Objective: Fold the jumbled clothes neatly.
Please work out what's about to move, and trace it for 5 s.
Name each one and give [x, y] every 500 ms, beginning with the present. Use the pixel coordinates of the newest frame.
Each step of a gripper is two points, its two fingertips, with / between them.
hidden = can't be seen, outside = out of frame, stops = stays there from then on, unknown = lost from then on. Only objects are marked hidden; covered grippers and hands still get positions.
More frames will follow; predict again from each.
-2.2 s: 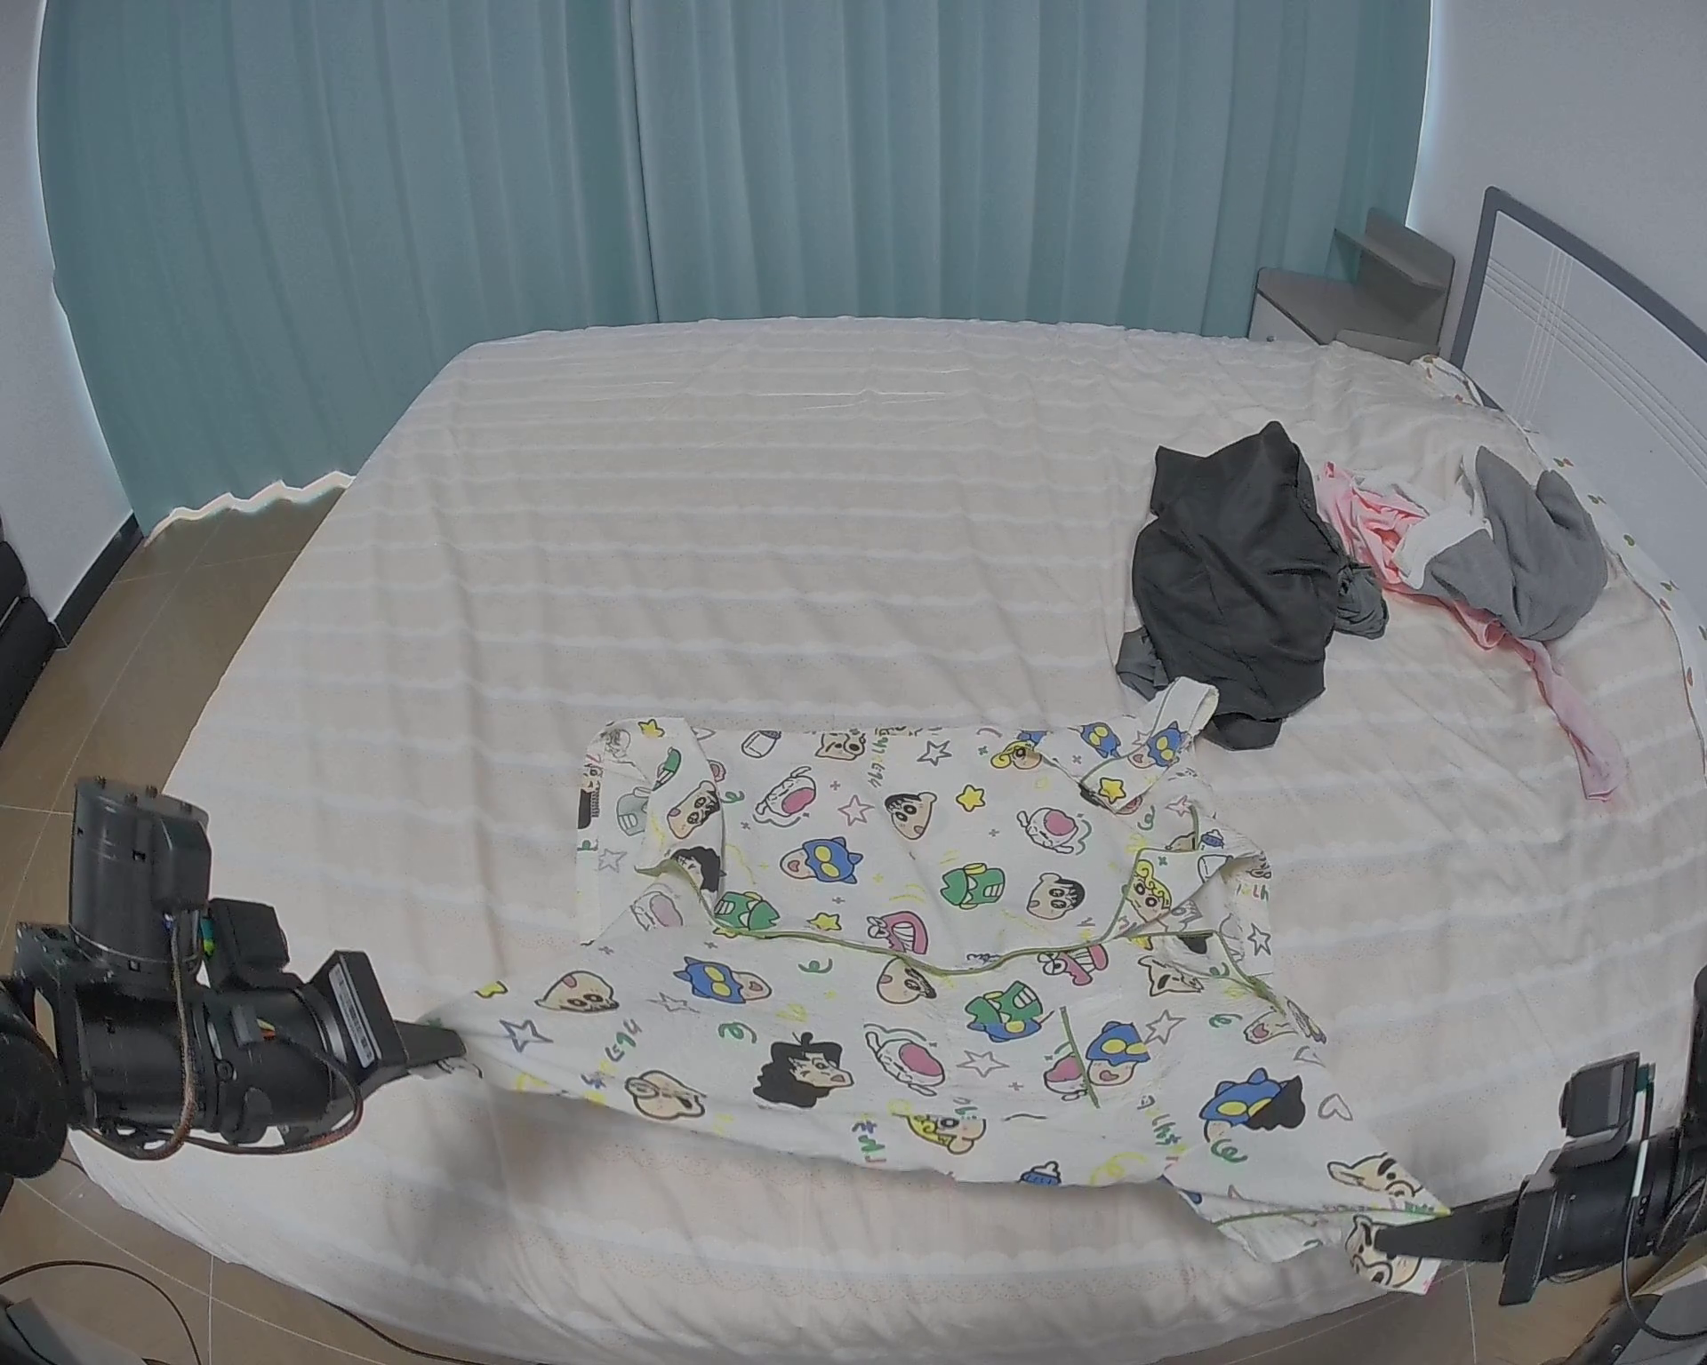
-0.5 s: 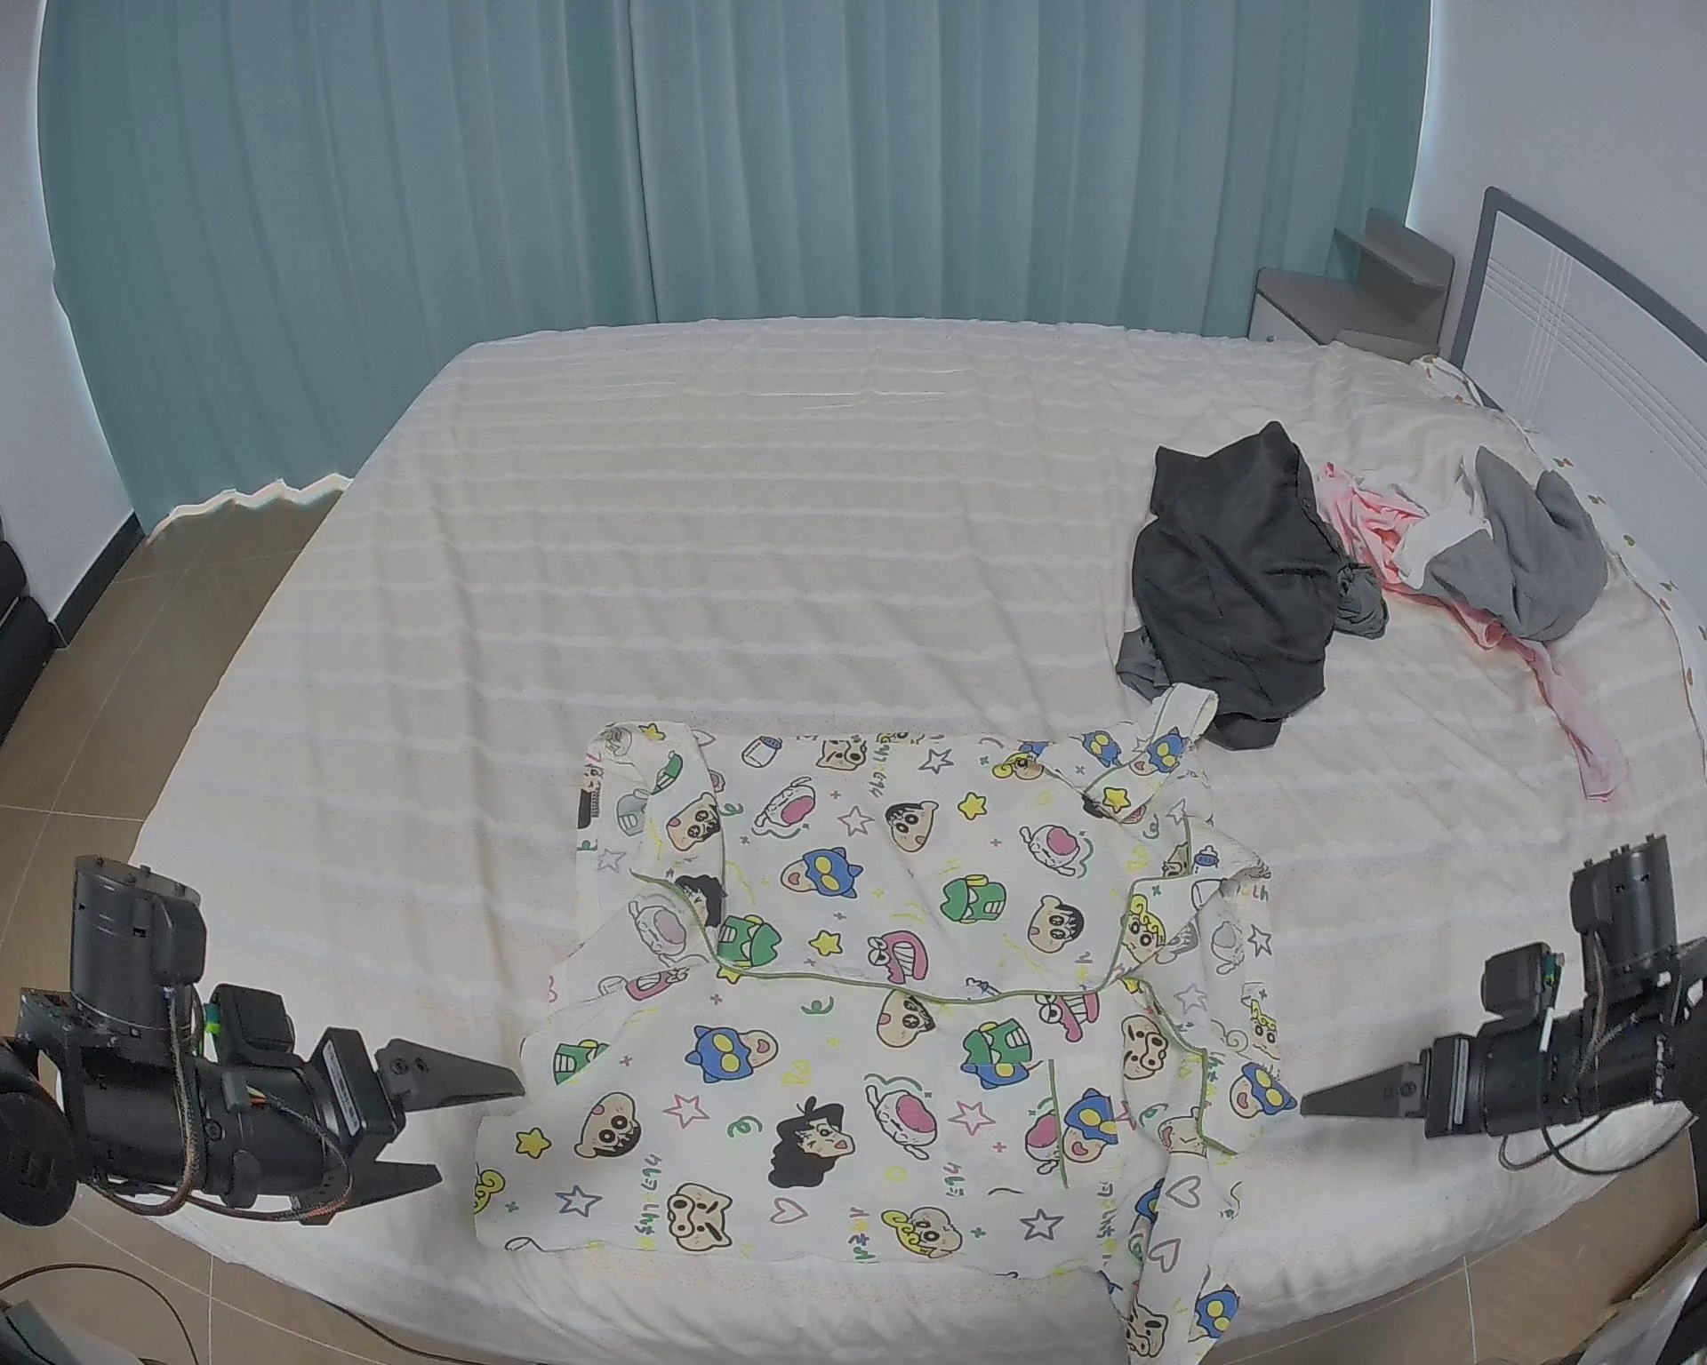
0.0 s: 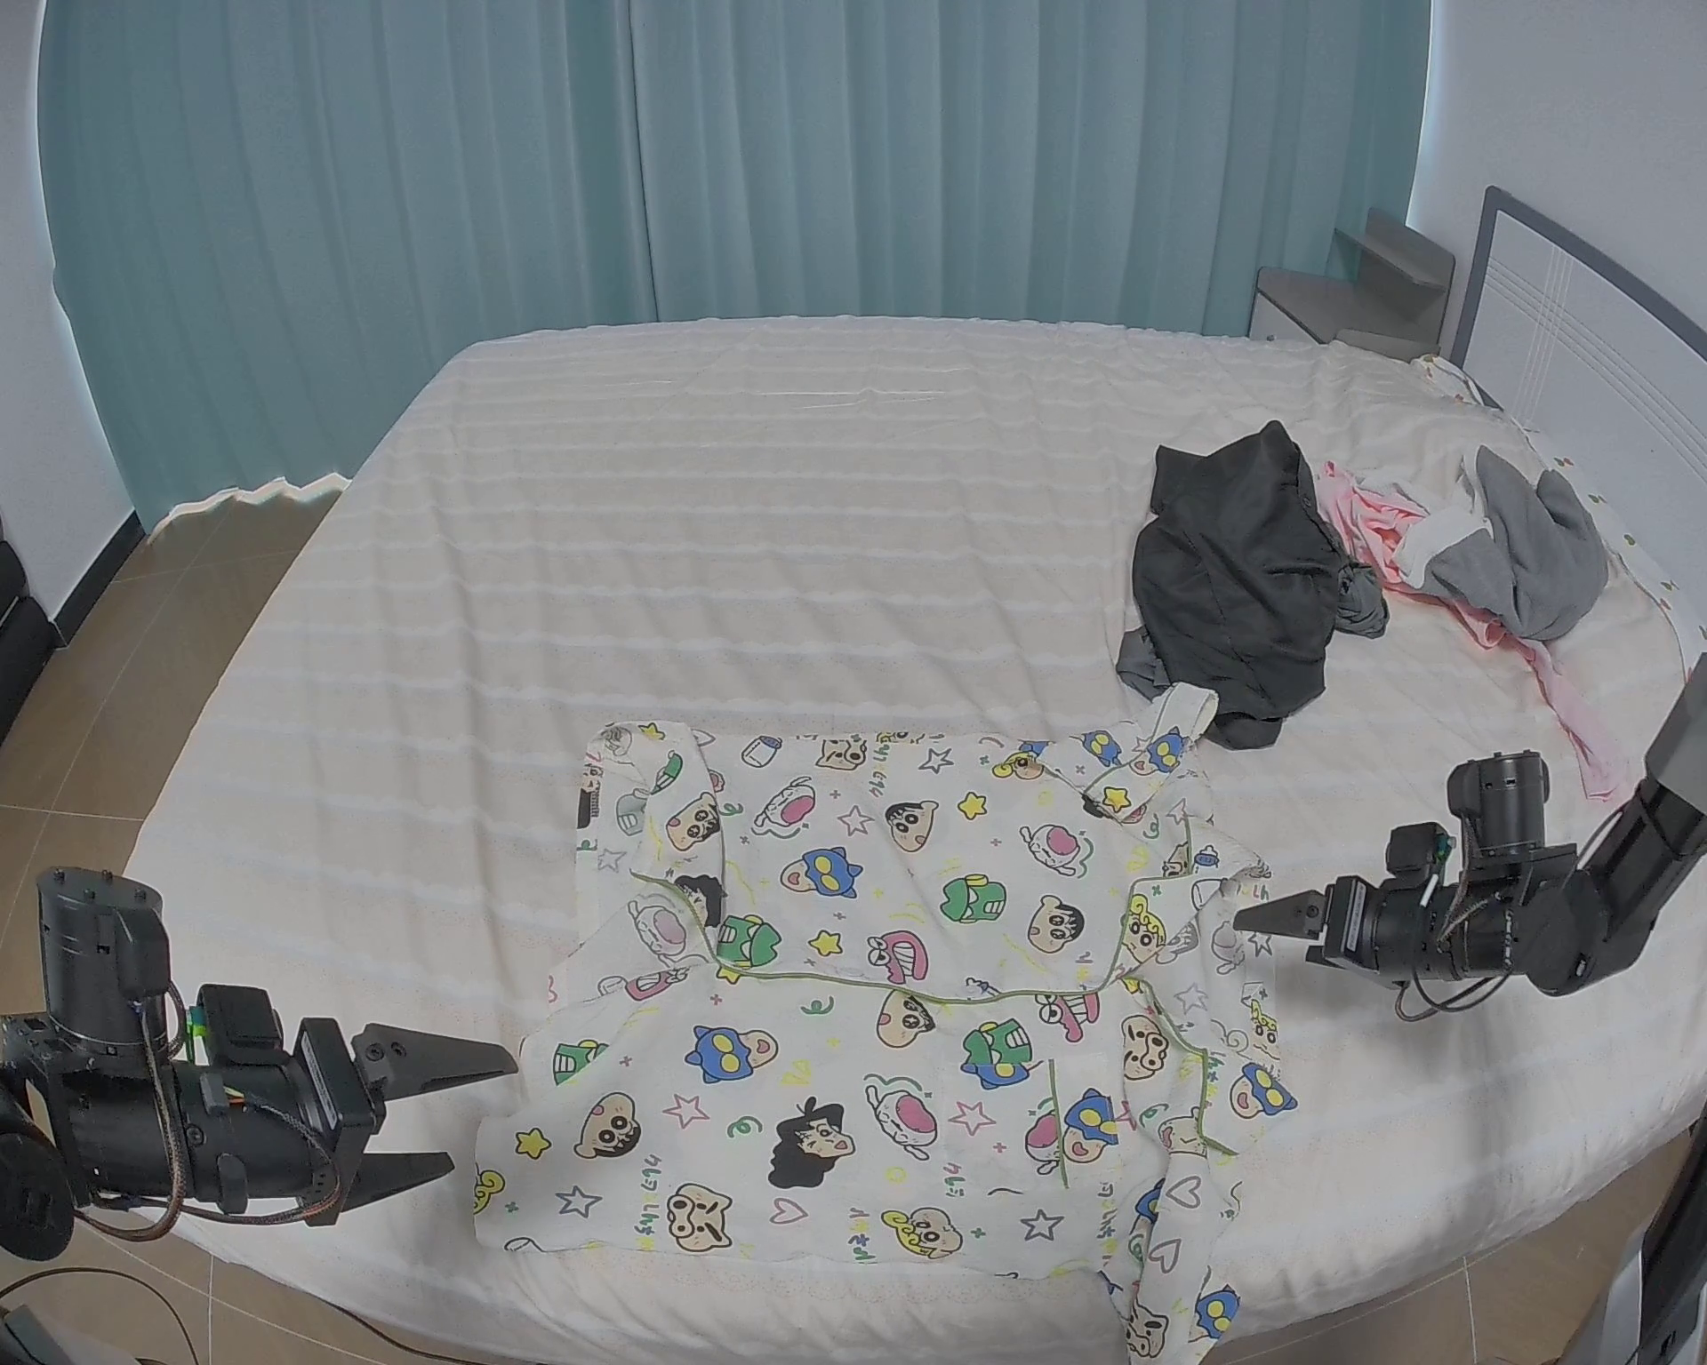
white cartoon-print pajama shirt: [907, 1005] [907, 1005] [907, 1005] [917, 1004] [936, 1002] [952, 1002] stops
robot's left gripper: [446, 1160]/[500, 1063] [455, 1170]/[510, 1073] [464, 1175]/[520, 1081] [465, 1178]/[521, 1084] [465, 1179]/[522, 1086] [465, 1179]/[522, 1085] [469, 1135]/[523, 1031] [554, 891]/[625, 778] [614, 848]/[720, 812] [636, 845]/[740, 815] [676, 840]/[699, 834]
robot's right gripper: [1236, 910]/[1307, 942] [1213, 916]/[1277, 952] [1235, 932]/[1251, 943] [1282, 918]/[1284, 920] [1368, 877]/[1370, 879] [1392, 861]/[1395, 863] [1377, 825]/[1429, 875] [1376, 782]/[1414, 863] [1332, 804]/[1372, 877] [1318, 828]/[1361, 896] [1314, 838]/[1359, 904]

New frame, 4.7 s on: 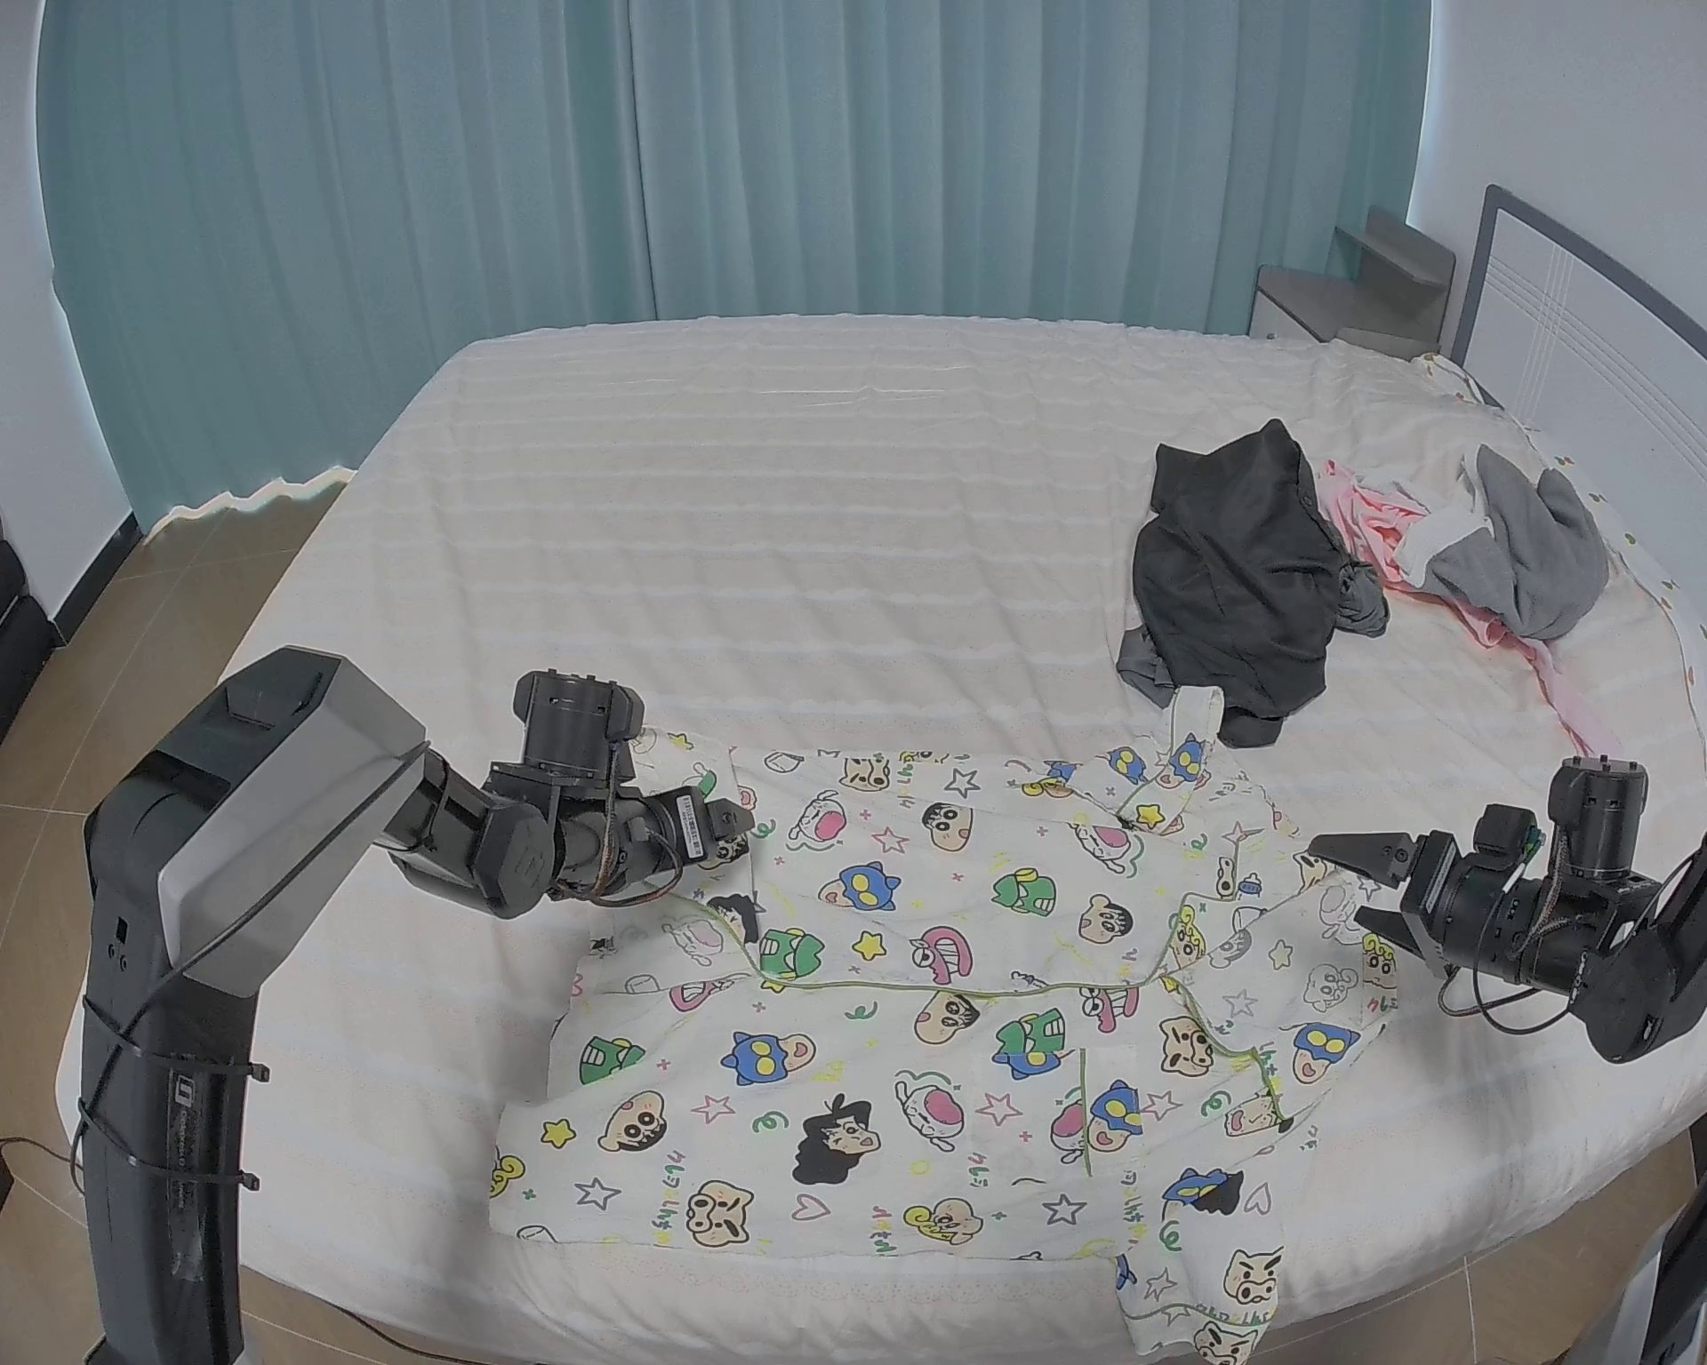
white cartoon-print pajama shirt: [960, 1002] [960, 1002] [960, 1002] [956, 1002] [955, 1002] [955, 1002] [955, 1022] [958, 1066] [961, 1086] stops
dark charcoal garment: [1240, 581] [1240, 581] [1240, 581] [1240, 581] [1240, 581] [1240, 581] [1245, 589] [1258, 614] [1264, 627] stops
robot's left gripper: [636, 841]/[740, 813] [683, 847]/[687, 846] [647, 868]/[652, 867] [594, 895]/[599, 894] [576, 919]/[587, 915] [514, 932]/[610, 861] [512, 938]/[571, 818] [514, 978]/[563, 852] [513, 993]/[563, 868] [516, 1004]/[567, 881] [516, 1007]/[567, 885]
robot's right gripper: [1316, 834]/[1360, 900] [1314, 840]/[1358, 906] [1312, 847]/[1357, 912] [1311, 852]/[1356, 917] [1311, 852]/[1356, 917] [1271, 752]/[1315, 834] [1193, 718]/[1255, 805] [1153, 755]/[1222, 835] [1137, 809]/[1211, 883] [1089, 767]/[1162, 843] [1098, 550]/[1157, 632]

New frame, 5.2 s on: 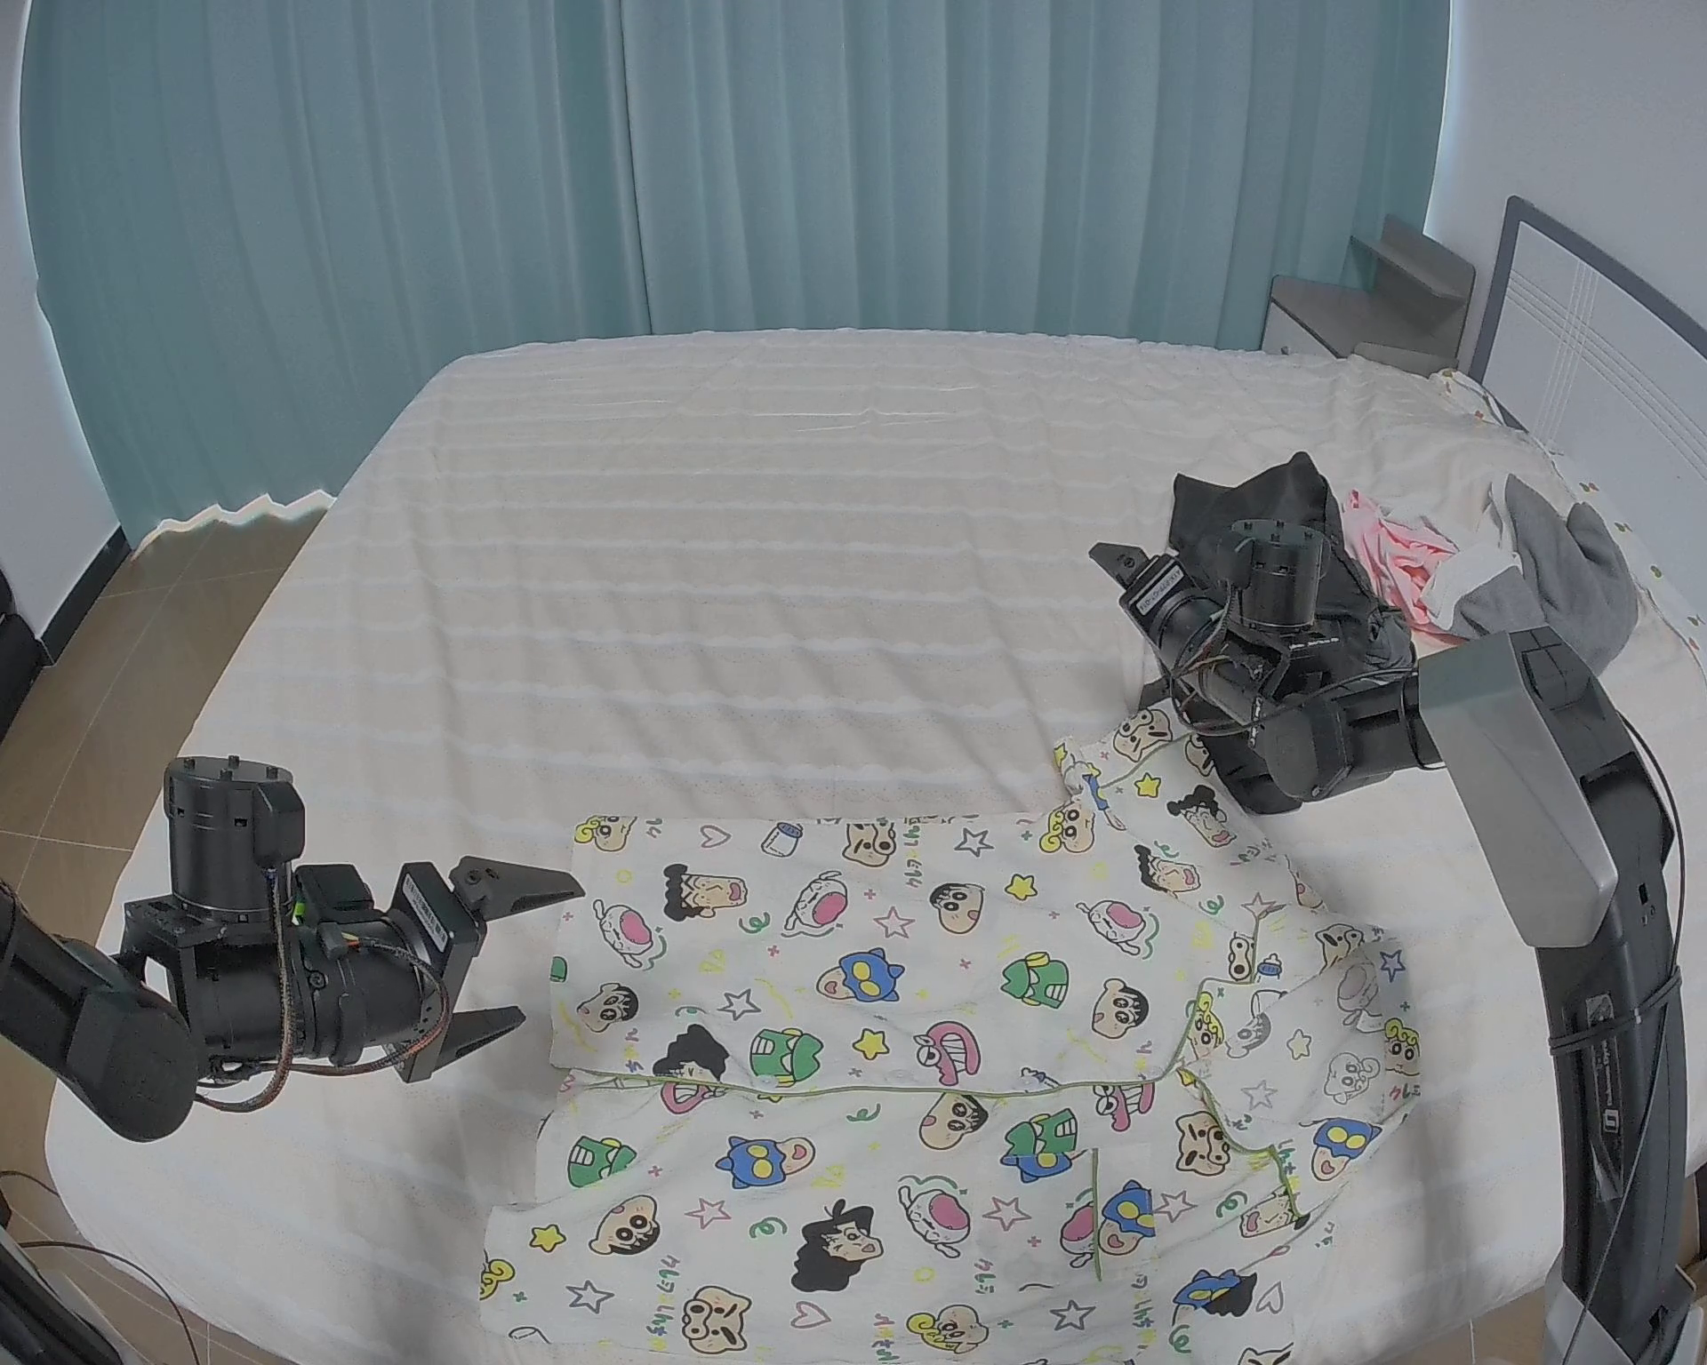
robot's right gripper: [1100, 543]/[1159, 623] [1207, 654]/[1275, 714] [1175, 718]/[1248, 762] [1174, 758]/[1249, 797] [1215, 775]/[1289, 816] [1255, 756]/[1325, 805] [1212, 746]/[1285, 798] [1243, 740]/[1257, 752] [1318, 637]/[1320, 639] [1440, 604]/[1442, 607] [1416, 588]/[1466, 660]

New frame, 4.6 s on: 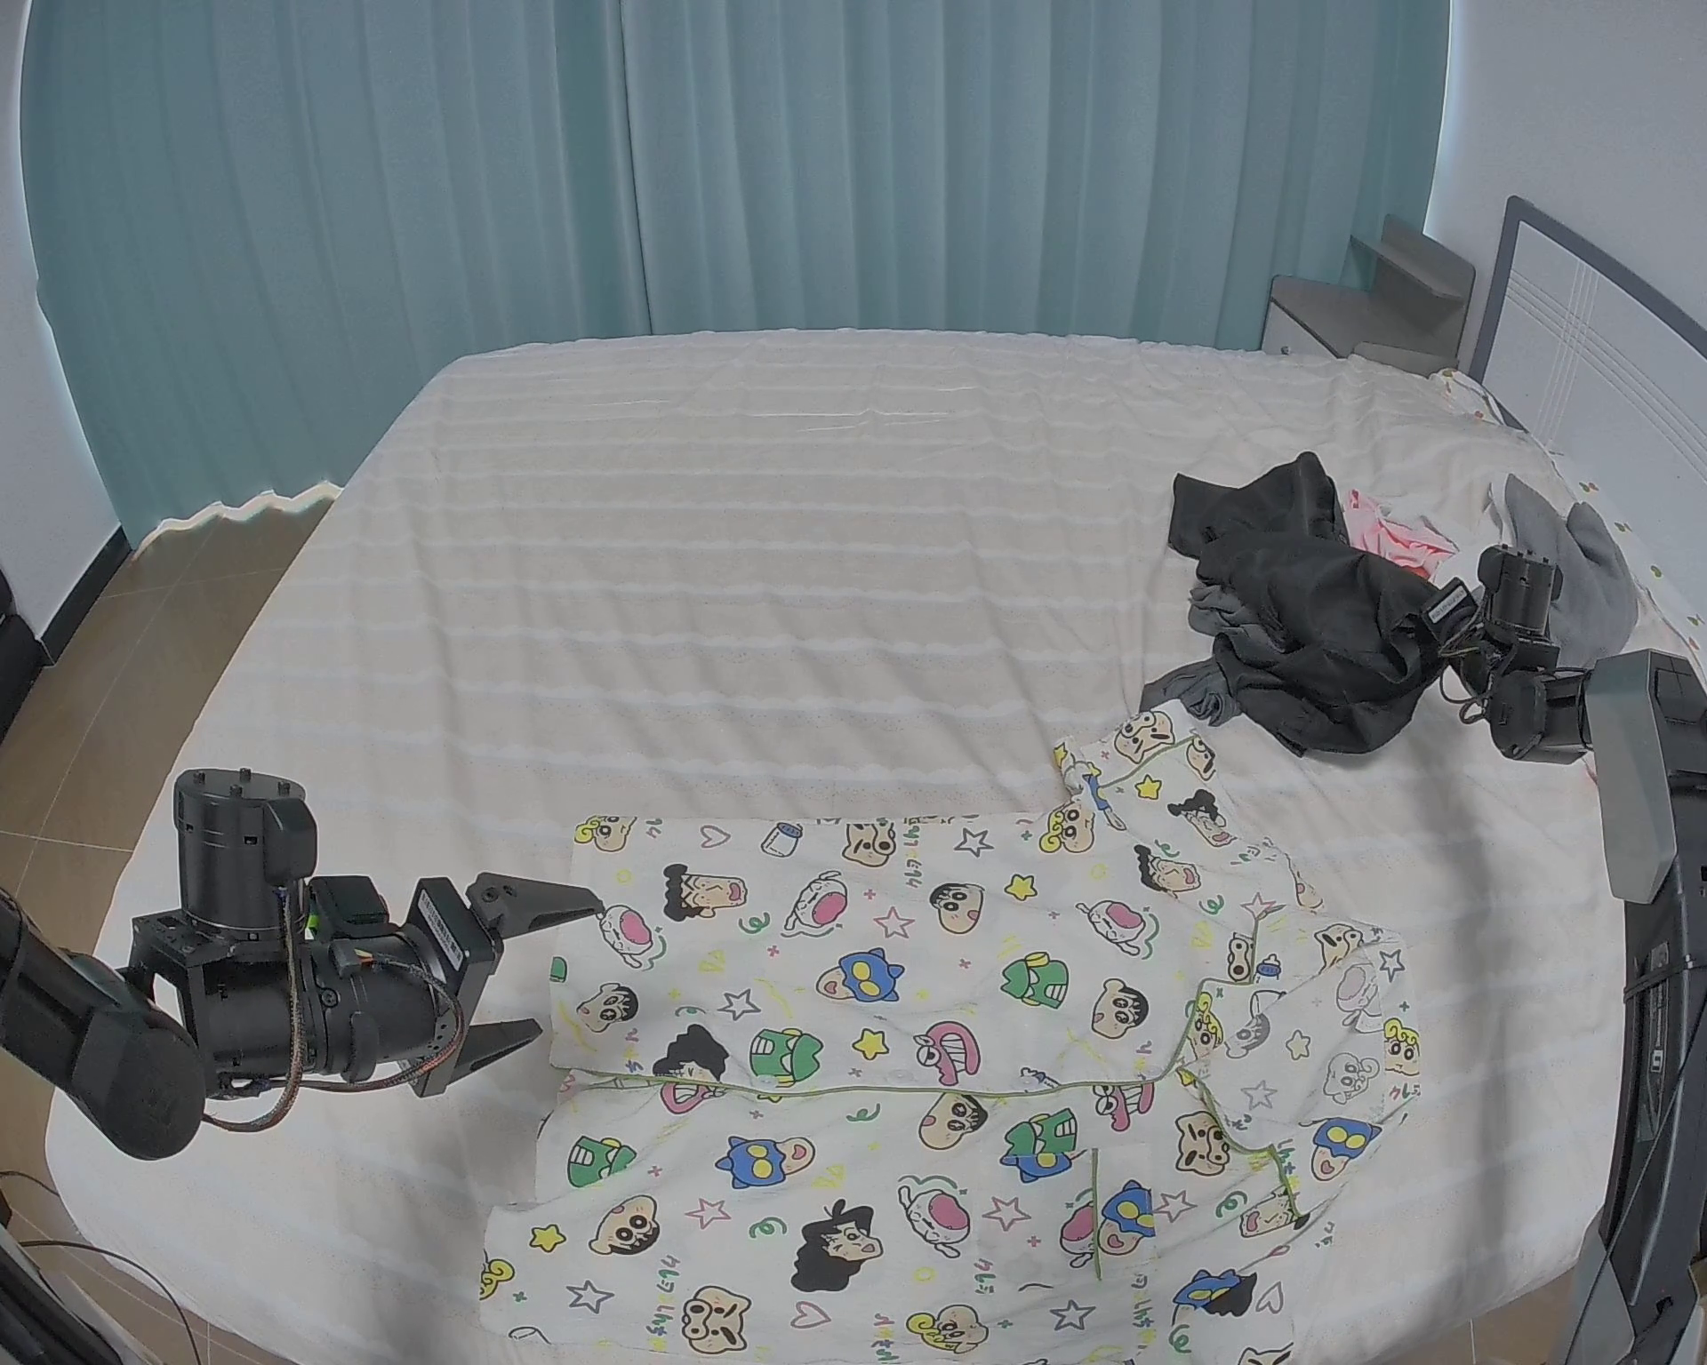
white cartoon-print pajama shirt: [965, 1077] [965, 1077] [965, 1077] [965, 1077] [965, 1077] [965, 1076] [965, 1073] [965, 1070] [965, 1069] [961, 1044] [954, 975]
dark charcoal garment: [1296, 611] [1295, 617] [1294, 621] [1294, 621] [1294, 621] [1294, 621] [1294, 621] [1294, 621] [1294, 621] [1287, 608] [1271, 567]
robot's left gripper: [533, 1021]/[587, 901] [533, 1021]/[587, 901] [533, 1021]/[587, 900] [533, 1021]/[587, 901] [536, 1024]/[591, 904] [537, 1028]/[591, 909] [537, 1029]/[592, 910] [537, 1030]/[592, 910] [539, 1033]/[594, 914] [551, 1044]/[609, 927] [541, 1024]/[610, 921]
robot's right gripper: [1447, 607]/[1449, 611] [1417, 602]/[1471, 674] [1383, 656]/[1443, 722] [1201, 711]/[1277, 745] [1151, 756]/[1232, 770] [1141, 749]/[1217, 760] [1184, 740]/[1187, 741] [1199, 692]/[1203, 693] [1185, 701]/[1266, 725] [1243, 771]/[1324, 810] [1328, 796]/[1389, 860]

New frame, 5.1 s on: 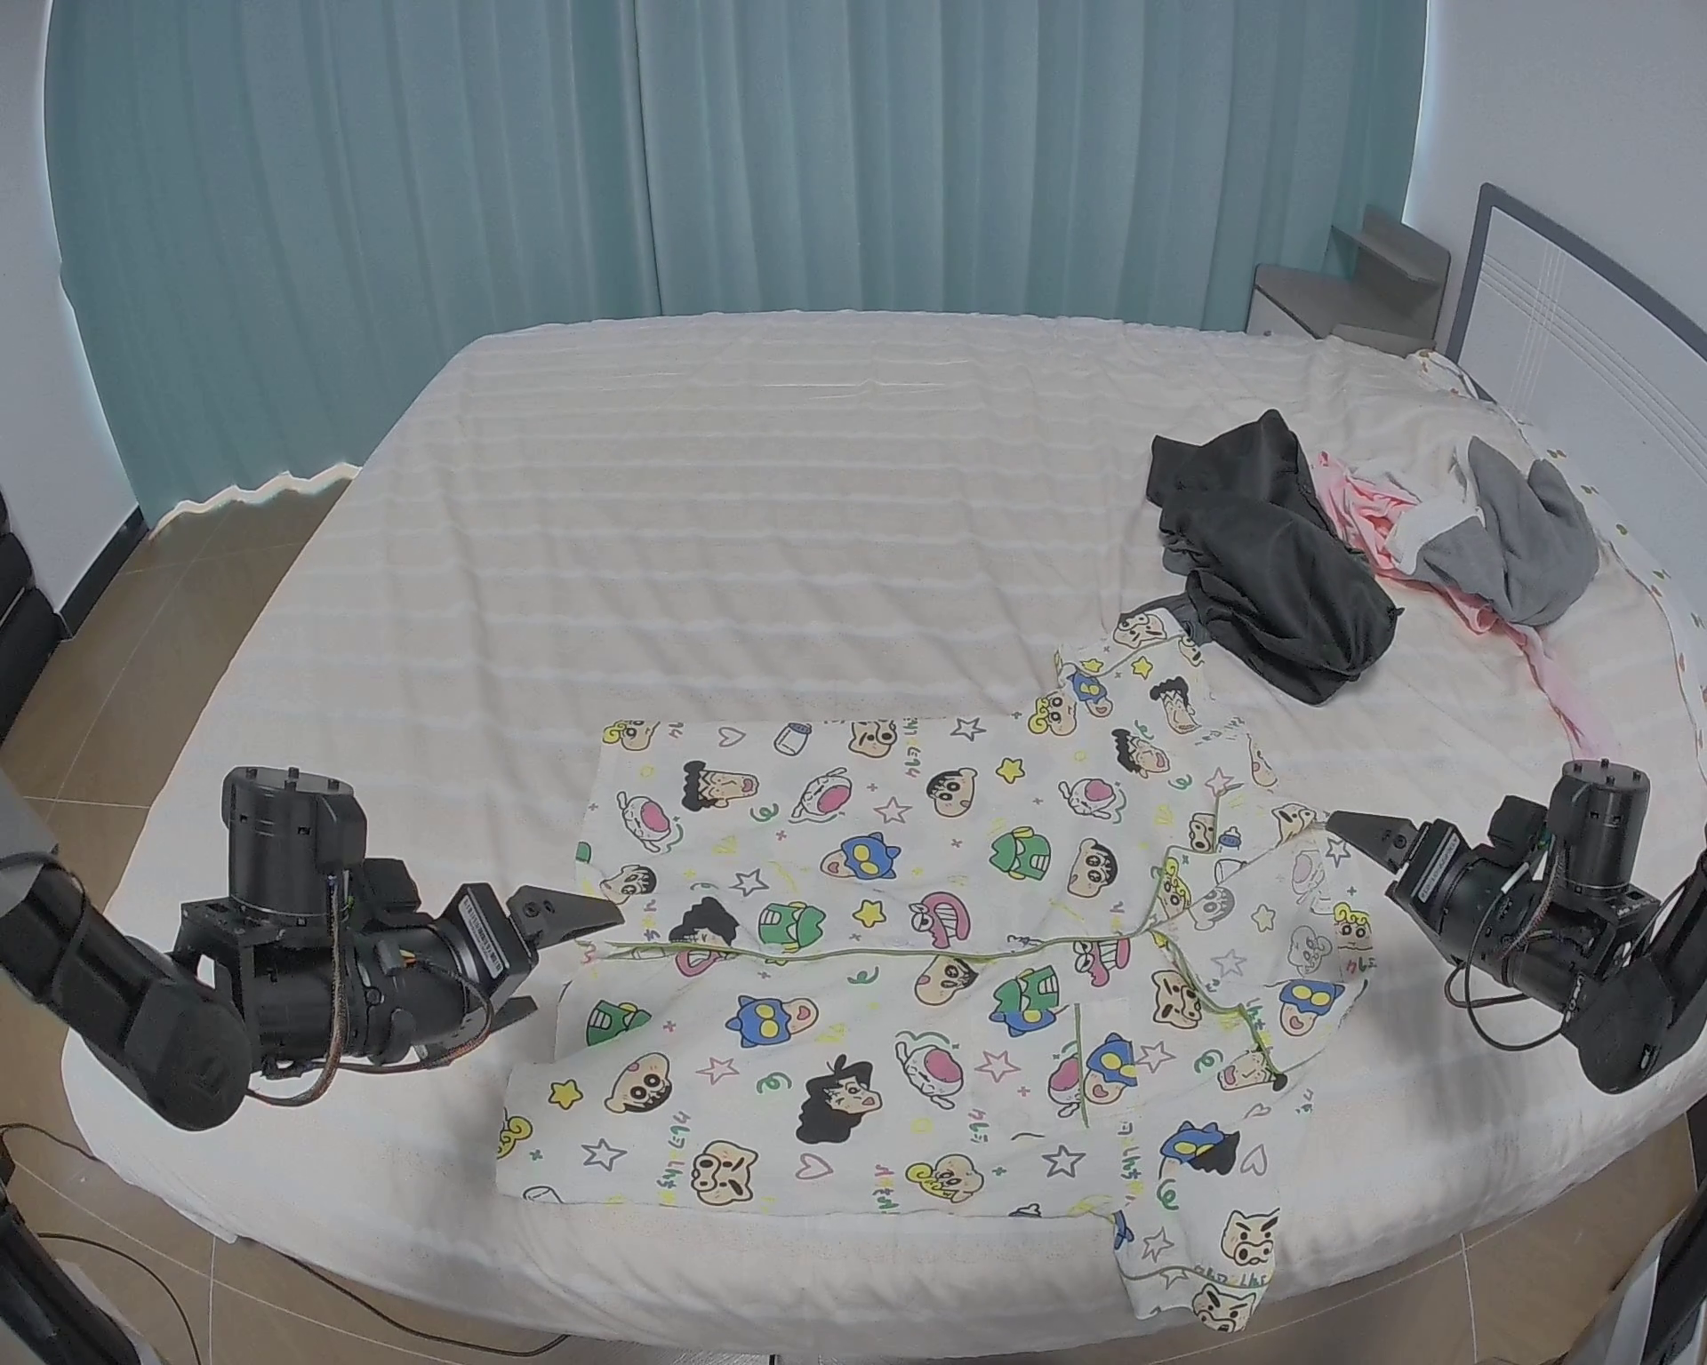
white cartoon-print pajama shirt: [952, 960] [950, 949] [950, 946] [950, 946] [949, 946] [945, 945] [942, 944] [942, 944] [942, 944] [942, 912] [940, 854]
dark charcoal garment: [1267, 557] [1265, 550] [1264, 549] [1264, 549] [1264, 549] [1264, 549] [1264, 549] [1264, 549] [1264, 549] [1256, 534] [1241, 508]
robot's left gripper: [529, 998]/[608, 911] [508, 952]/[610, 914] [544, 977]/[649, 947] [567, 987]/[637, 966] [581, 977]/[586, 975] [532, 923]/[537, 921] [518, 903]/[523, 900] [513, 892]/[518, 890] [504, 948]/[508, 945] [528, 1035]/[532, 1030] [549, 1048]/[553, 1043]
robot's right gripper: [1334, 808]/[1390, 875] [1329, 839]/[1379, 902] [1310, 874]/[1362, 934] [1309, 877]/[1361, 937] [1302, 884]/[1355, 943] [1301, 887]/[1355, 946] [1302, 888]/[1355, 947] [1302, 890]/[1356, 948] [1302, 897]/[1356, 956] [1295, 925]/[1355, 977] [1277, 957]/[1340, 1004]

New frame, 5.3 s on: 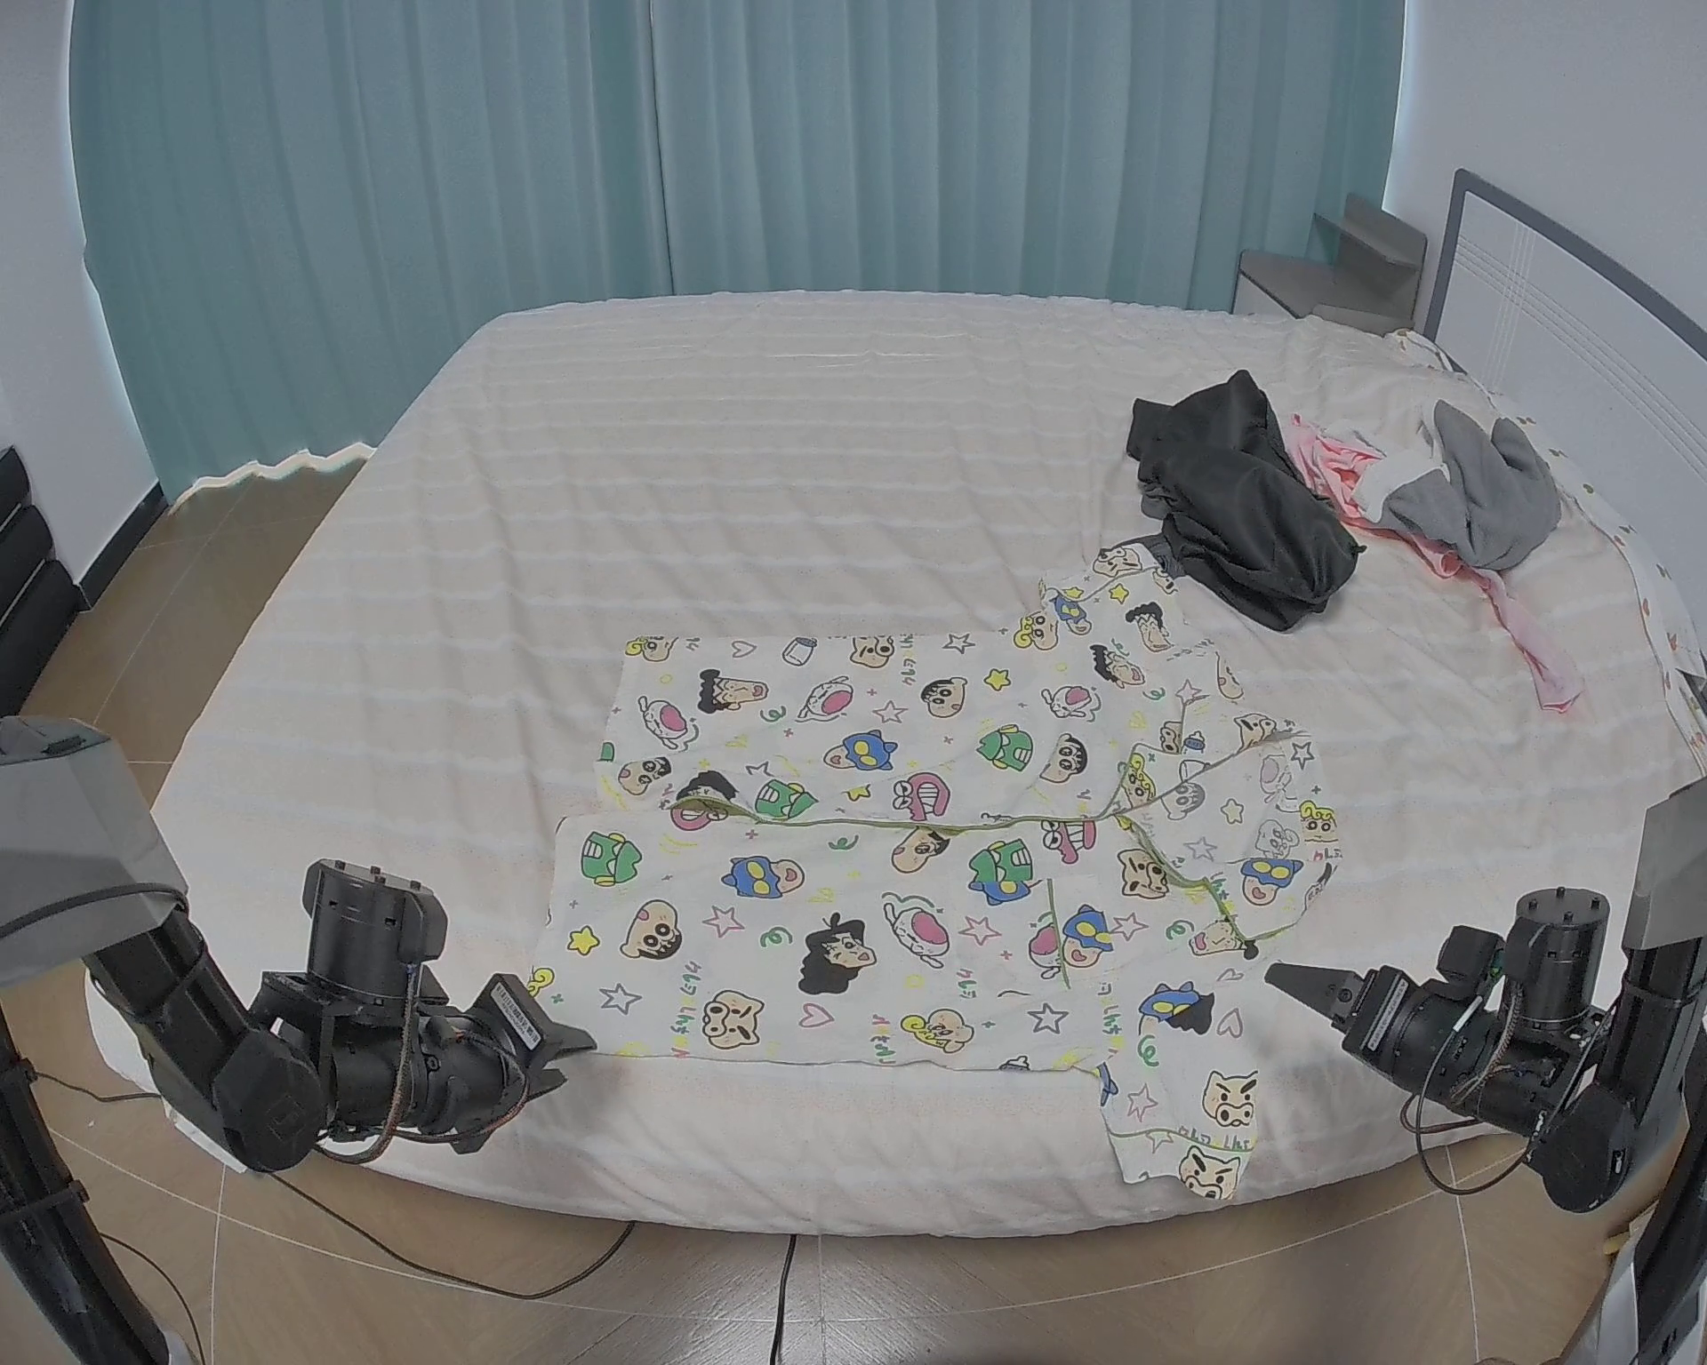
robot's left gripper: [562, 1069]/[585, 1038] [545, 1079]/[618, 982] [545, 1038]/[619, 943] [578, 1002]/[581, 998] [566, 997]/[569, 993] [544, 993]/[547, 988] [537, 988]/[541, 984] [546, 986]/[549, 982] [554, 989]/[557, 985] stops
robot's right gripper: [1274, 959]/[1337, 1006] [1269, 966]/[1333, 1012] [1264, 972]/[1329, 1016] [1251, 1002]/[1317, 1037] [1223, 1075]/[1299, 1086] [1194, 1123]/[1269, 1125] [1173, 1114]/[1248, 1116] [1140, 1120]/[1214, 1120] [1145, 1140]/[1220, 1140] [1131, 1112]/[1206, 1114] [1179, 1121]/[1183, 1121]

